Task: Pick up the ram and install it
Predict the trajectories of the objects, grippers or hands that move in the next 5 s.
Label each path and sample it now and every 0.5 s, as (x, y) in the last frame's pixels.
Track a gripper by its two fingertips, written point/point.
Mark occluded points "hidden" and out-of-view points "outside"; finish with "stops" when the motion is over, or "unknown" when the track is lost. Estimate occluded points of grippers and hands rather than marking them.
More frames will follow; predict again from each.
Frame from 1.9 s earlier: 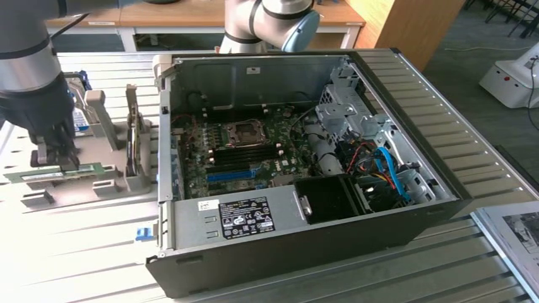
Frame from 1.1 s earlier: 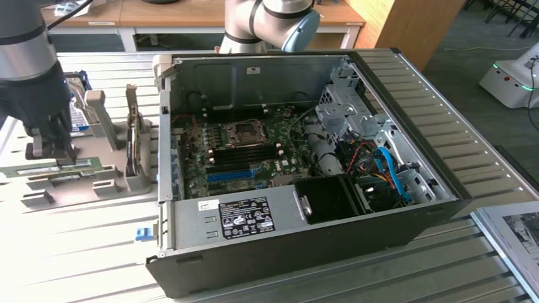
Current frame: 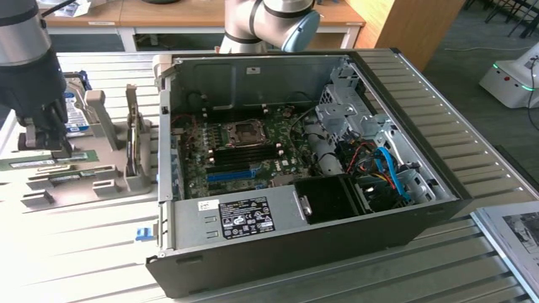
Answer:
green RAM stick: (45, 159) (43, 157) (42, 156) (42, 155) (42, 154) (41, 153) (40, 152) (39, 151) (37, 148) (35, 144) (32, 140)
black robot gripper: (61, 157)/(62, 154) (60, 155)/(61, 152) (59, 154)/(60, 151) (58, 153)/(59, 150) (58, 153)/(59, 149) (57, 152)/(58, 148) (56, 150)/(57, 147) (56, 149)/(57, 146) (54, 147)/(55, 143) (52, 143)/(53, 140) (49, 140)/(50, 136)

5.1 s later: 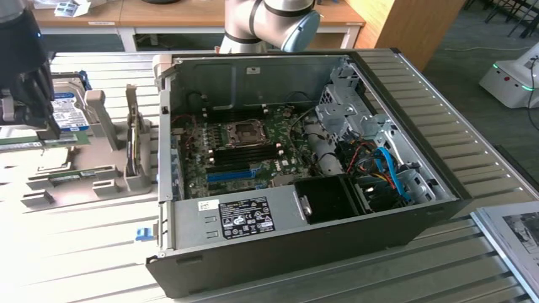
green RAM stick: (32, 140) (30, 136) (27, 132) (25, 128) (22, 125) (19, 120) (16, 117) (14, 113) (11, 109) (9, 106) (7, 103)
black robot gripper: (49, 139)/(50, 136) (46, 135)/(47, 132) (44, 131)/(44, 128) (41, 127)/(42, 124) (38, 123)/(39, 120) (35, 119)/(36, 115) (32, 115)/(33, 112) (30, 111)/(31, 108) (27, 107)/(28, 104) (25, 104)/(26, 100) (22, 101)/(24, 97)

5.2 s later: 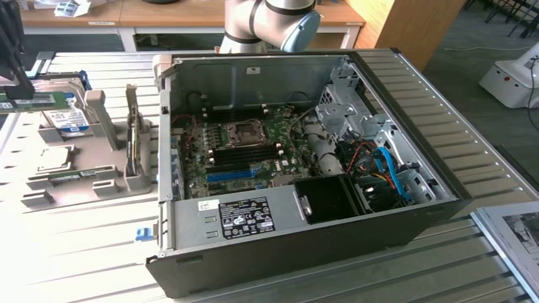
green RAM stick: (6, 102) (4, 99) (3, 98) (3, 98) (6, 98) (10, 98) (16, 97) (21, 97) (26, 97) (31, 97) (36, 97)
black robot gripper: (21, 99)/(23, 96) (19, 97)/(20, 93) (18, 95)/(19, 92) (19, 95)/(21, 92) (23, 95)/(25, 91) (29, 94)/(30, 91) (35, 94)/(37, 91) (42, 93)/(44, 90) (47, 93)/(49, 90) (53, 93)/(54, 90) (58, 93)/(60, 89)

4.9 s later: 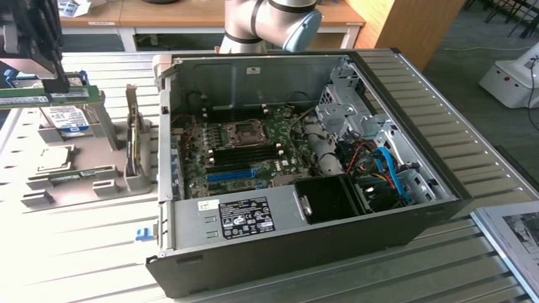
green RAM stick: (35, 97) (41, 96) (48, 96) (53, 96) (58, 95) (65, 95) (72, 95) (80, 94) (89, 94) (99, 94) (110, 93)
black robot gripper: (57, 93)/(59, 89) (64, 92)/(66, 89) (71, 92)/(72, 88) (76, 92)/(77, 88) (81, 91)/(83, 88) (87, 91)/(89, 88) (95, 91)/(96, 87) (103, 90)/(104, 87) (112, 90)/(113, 87) (122, 90)/(122, 86) (132, 89)/(133, 86)

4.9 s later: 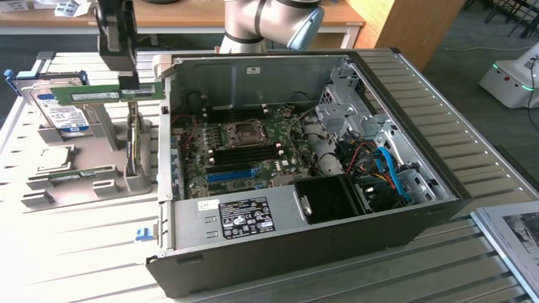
green RAM stick: (108, 93) (118, 93) (128, 92) (137, 92) (147, 92) (157, 92) (168, 91) (177, 90) (186, 90) (195, 90) (204, 89)
black robot gripper: (130, 89)/(131, 86) (140, 89)/(141, 85) (149, 88)/(150, 85) (158, 88)/(158, 84) (167, 88)/(167, 84) (177, 87)/(177, 84) (189, 87)/(189, 83) (198, 86)/(198, 83) (207, 86)/(207, 82) (216, 86)/(216, 82) (225, 85)/(224, 82)

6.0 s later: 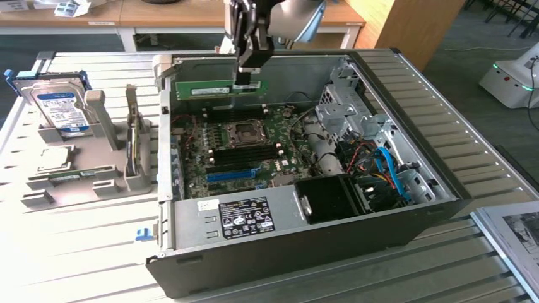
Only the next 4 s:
green RAM stick: (221, 88) (229, 88) (237, 88) (244, 88) (248, 89) (251, 91) (254, 93) (254, 96) (253, 99)
black robot gripper: (243, 85)/(242, 82) (250, 85)/(249, 81) (258, 84)/(257, 81) (265, 84)/(265, 81) (269, 85)/(268, 82) (272, 87)/(271, 84) (275, 88)/(274, 85) (274, 92)/(273, 89) (273, 96)/(272, 93)

